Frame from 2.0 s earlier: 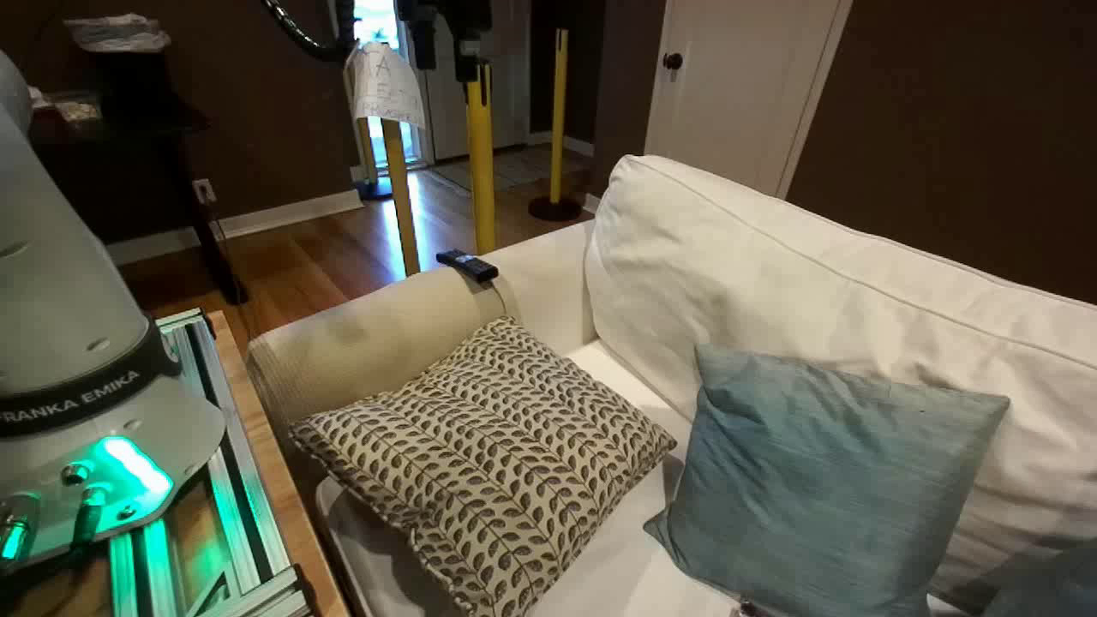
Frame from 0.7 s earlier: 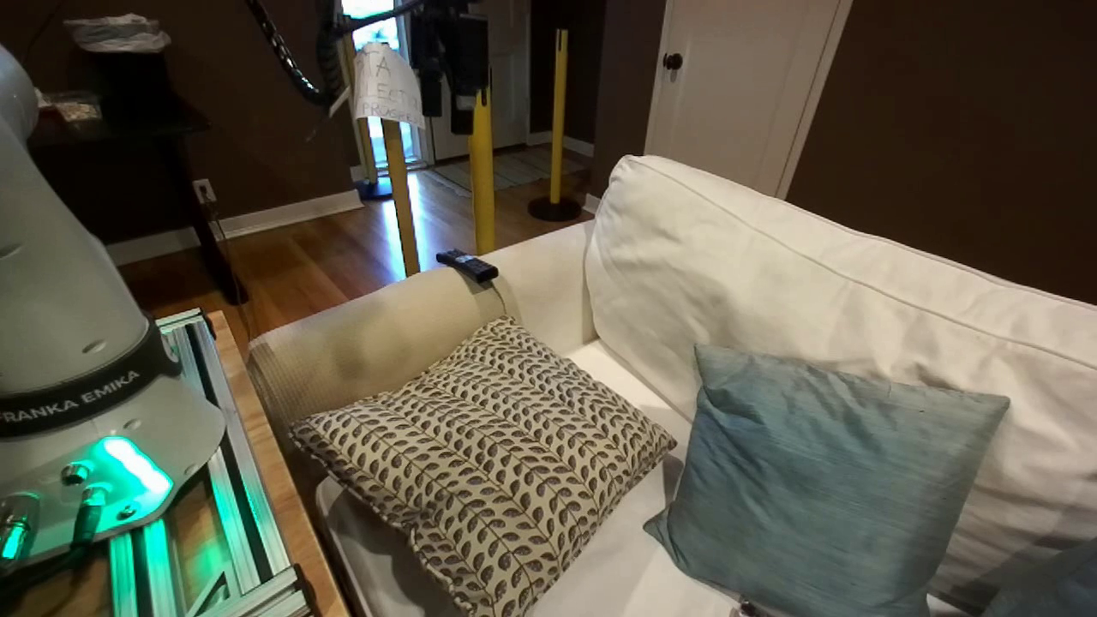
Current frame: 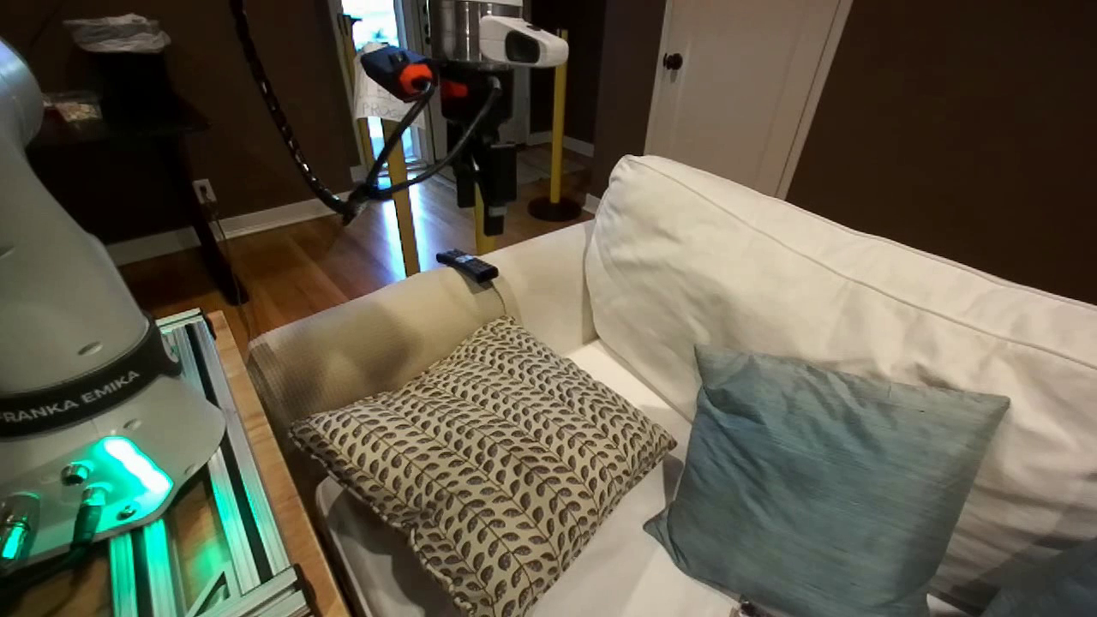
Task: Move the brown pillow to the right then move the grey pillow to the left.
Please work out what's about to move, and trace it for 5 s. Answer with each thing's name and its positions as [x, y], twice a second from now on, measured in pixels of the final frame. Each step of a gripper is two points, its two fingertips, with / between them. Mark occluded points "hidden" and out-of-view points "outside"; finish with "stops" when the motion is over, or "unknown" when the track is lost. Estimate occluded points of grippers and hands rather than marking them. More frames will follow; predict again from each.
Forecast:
gripper: [495, 233]/[468, 208] [495, 234]/[469, 209] [500, 255]/[477, 227] [527, 332]/[500, 297] [537, 365]/[504, 333] [530, 395]/[497, 365] [531, 423]/[501, 396] [523, 423]/[511, 412] [523, 416]/[522, 415] [587, 420]/[572, 400] [619, 437]/[599, 399]

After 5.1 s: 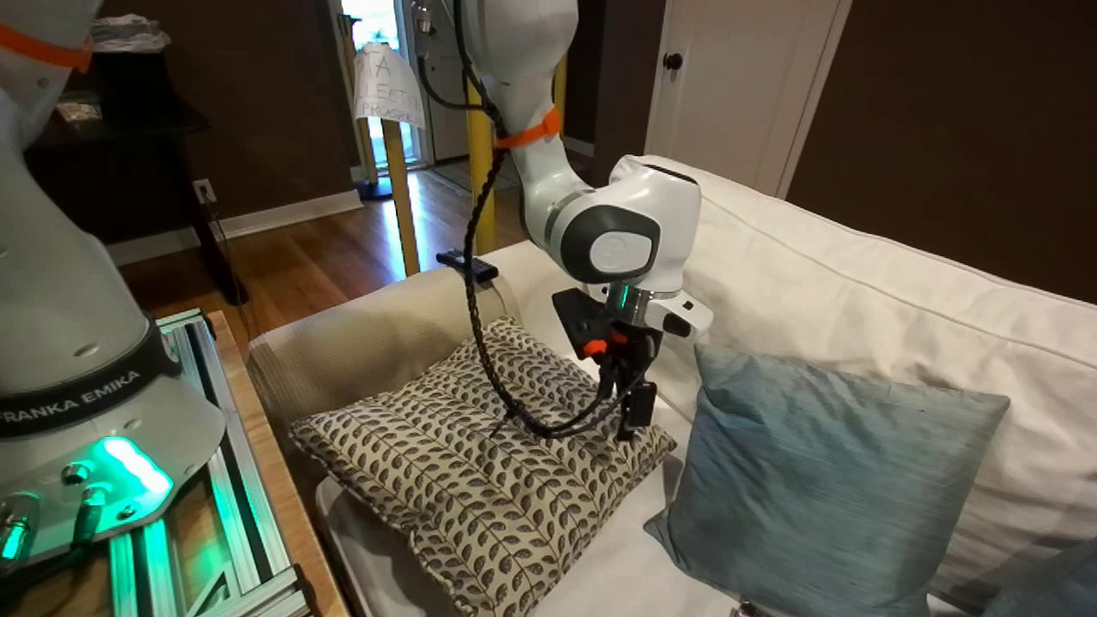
gripper: [624, 437]/[603, 399] [629, 431]/[615, 391] [617, 444]/[602, 404] [611, 442]/[600, 414] [606, 424]/[605, 421] [605, 412]/[605, 411] [609, 398]/[609, 398] [632, 404]/[625, 395] [643, 421]/[628, 387] [655, 437]/[634, 387] [667, 450]/[644, 400]

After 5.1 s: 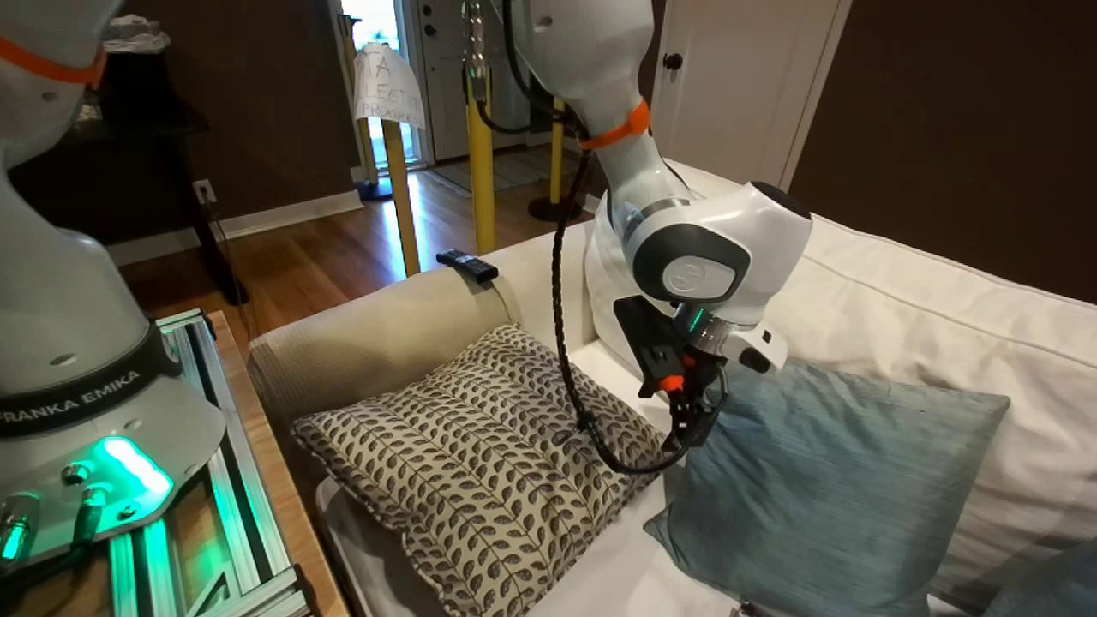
brown leaf-patterned pillow: [485, 464] [486, 465] [487, 466] [487, 466] [482, 465] [481, 462] [489, 461] [523, 465] [579, 475] [635, 484] [694, 496]
gripper: [668, 449]/[644, 400] [661, 460]/[641, 415] [655, 470]/[639, 428] [640, 466]/[631, 440] [635, 448]/[632, 441] [644, 444]/[640, 439] [644, 430]/[640, 425] [664, 402]/[658, 398] [704, 378]/[696, 374] [765, 394]/[756, 389] [832, 379]/[821, 376]

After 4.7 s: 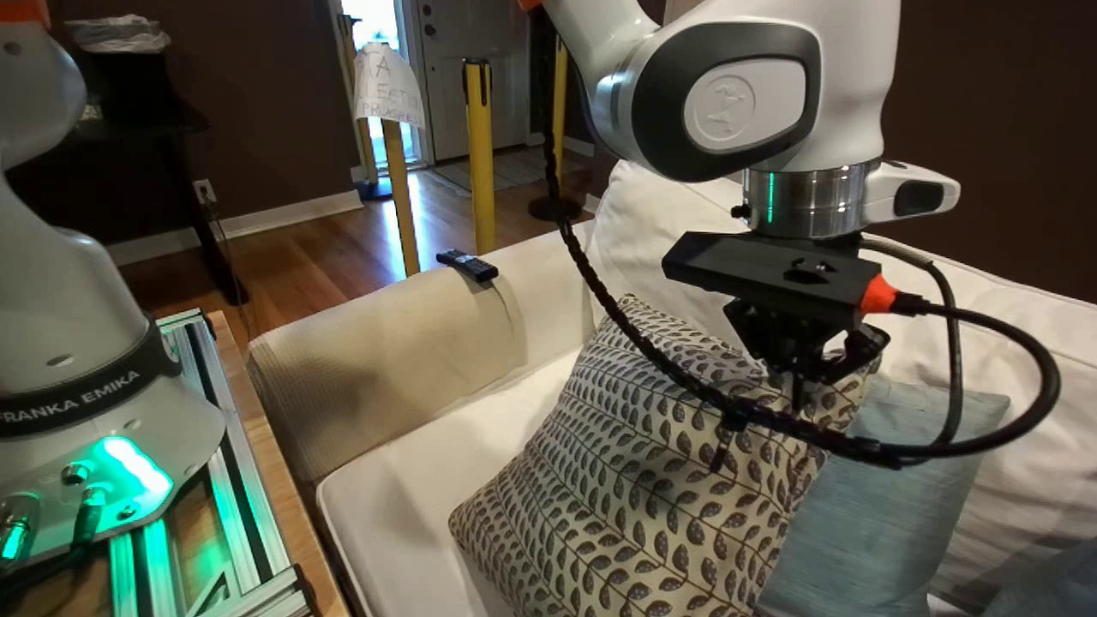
brown leaf-patterned pillow: [662, 488] [722, 502] [769, 526] [789, 549] stops
gripper: [798, 404]/[787, 400] [862, 360]/[849, 357] [911, 399]/[891, 392] [945, 371]/[867, 346] [844, 365]/[784, 320] [844, 367]/[785, 321] [830, 372]/[780, 326] [811, 395]/[771, 353] [820, 404]/[783, 365] [821, 411]/[788, 378] [806, 404]/[794, 391]

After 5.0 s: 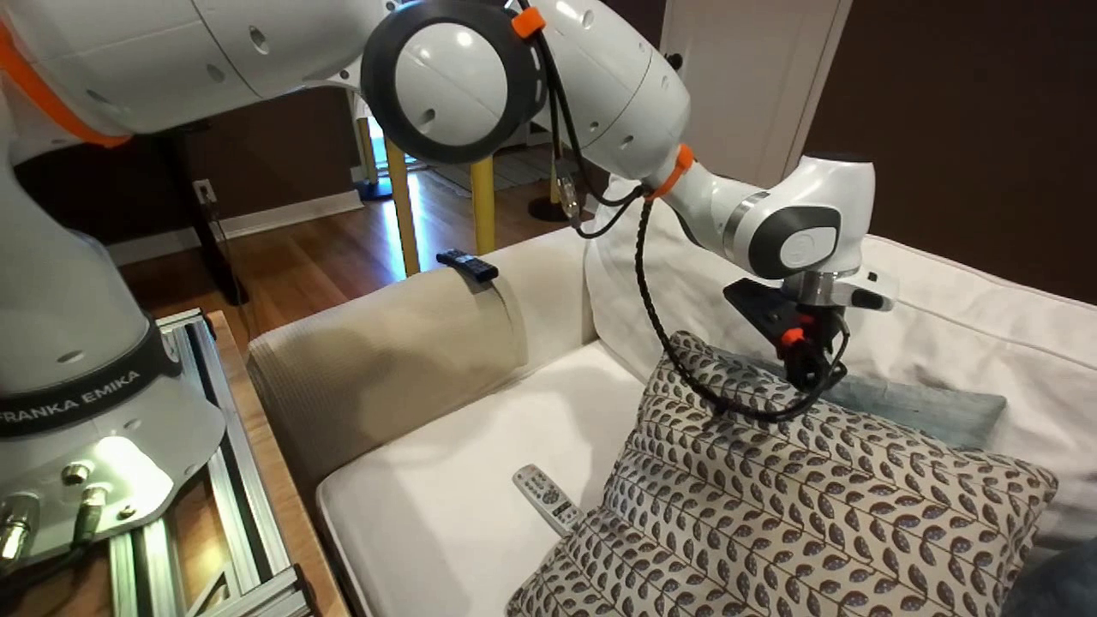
brown leaf-patterned pillow: [787, 547] [783, 543] [780, 540] [762, 524] [758, 523] [753, 523] [751, 524] [748, 529] stops
grey-blue pillow: [818, 483] [814, 477] [814, 463] [784, 399] [746, 336] [740, 340] [712, 322] [660, 289] [613, 315] stops
gripper: [806, 404]/[794, 391] [793, 384]/[792, 383] [797, 362]/[796, 361] [779, 303]/[778, 302] [746, 244]/[746, 242] [737, 254]/[736, 252] [696, 237]/[696, 235] [650, 209]/[650, 208] [647, 198]/[641, 183] [699, 217]/[674, 176] [746, 272]/[704, 235]

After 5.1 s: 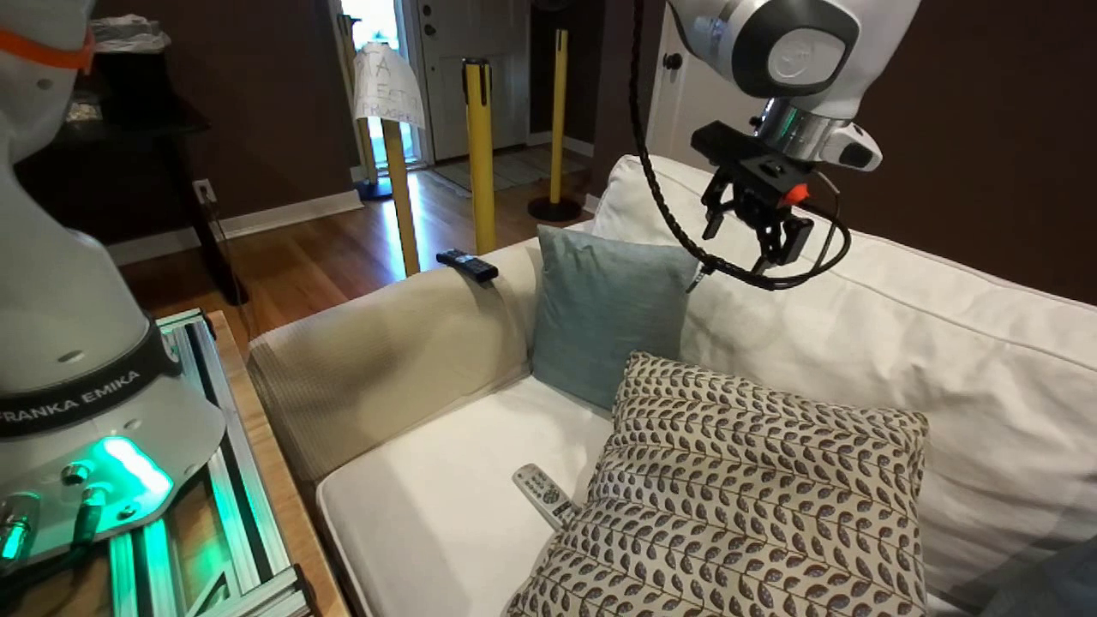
brown leaf-patterned pillow: [746, 533] [746, 533] [746, 533] [746, 533] [746, 533] [742, 536] [744, 535] [748, 518] [753, 499] [758, 465] [773, 437]
gripper: [754, 279]/[710, 243] [777, 306]/[730, 276] [782, 347]/[739, 314] [786, 398]/[755, 362] [778, 419]/[751, 384] [761, 436]/[743, 408] [751, 419]/[748, 411] [760, 399]/[760, 398] [776, 370]/[775, 368] [788, 325]/[787, 324] [795, 292]/[794, 291]

